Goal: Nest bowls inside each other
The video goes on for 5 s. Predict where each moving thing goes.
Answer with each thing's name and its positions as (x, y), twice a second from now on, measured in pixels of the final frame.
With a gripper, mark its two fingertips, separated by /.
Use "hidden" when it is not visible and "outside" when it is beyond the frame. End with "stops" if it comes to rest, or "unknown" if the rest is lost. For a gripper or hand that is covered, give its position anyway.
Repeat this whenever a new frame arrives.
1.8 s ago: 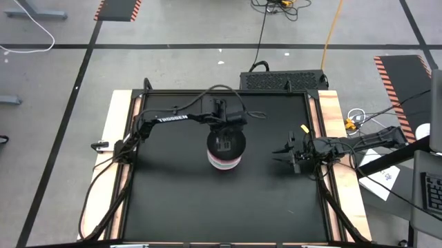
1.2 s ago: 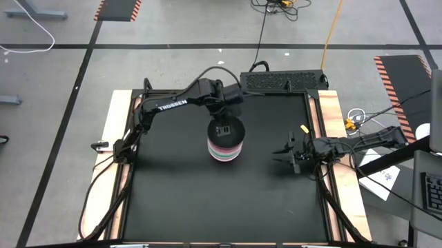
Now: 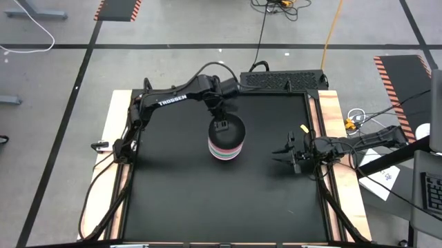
stack of nested bowls: (227, 136) (226, 138) (225, 142) (223, 146) stops
left gripper: (222, 122)/(222, 118) (222, 123)/(222, 119) (220, 128)/(220, 124) (219, 133)/(219, 128) (220, 135)/(220, 126) (221, 136)/(221, 124) (227, 137)/(226, 124) (232, 137)/(231, 124) stops

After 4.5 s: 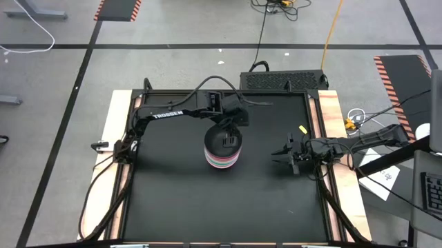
left gripper: (232, 138)/(231, 127) (232, 139)/(231, 127) (233, 139)/(232, 127) (234, 139)/(233, 127) (235, 139)/(234, 127) (231, 136)/(230, 124) (226, 133)/(225, 121) (216, 134)/(216, 122) (213, 136)/(212, 125) (206, 127)/(205, 114) (194, 141)/(192, 130)

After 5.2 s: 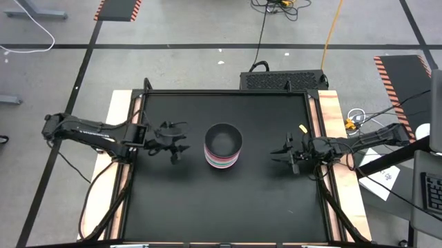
left gripper: (190, 147)/(186, 136) (187, 147)/(185, 140) (184, 147)/(183, 143) (182, 147)/(182, 146) (181, 146)/(181, 145) (179, 145)/(179, 144) (179, 147)/(179, 146) (179, 151)/(179, 150) (178, 154)/(178, 152) (176, 156)/(176, 155) (173, 159)/(173, 158)
right gripper: (271, 159)/(270, 153) (270, 155)/(270, 150) (270, 150)/(270, 147) (270, 145)/(270, 144) (270, 138)/(270, 137) (272, 129)/(272, 127) (272, 128)/(273, 127) (271, 134)/(271, 132) (271, 139)/(271, 138) (272, 146)/(272, 144) (276, 149)/(276, 147)

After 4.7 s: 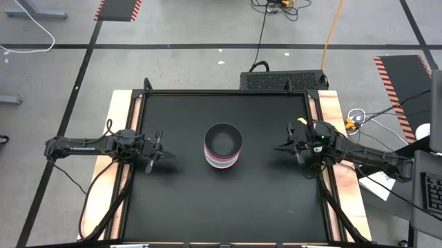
left gripper: (175, 157)/(175, 156) (171, 160)/(171, 159) (167, 161)/(167, 159) (169, 157)/(169, 156) (170, 154)/(170, 153) (171, 151)/(171, 150) stops

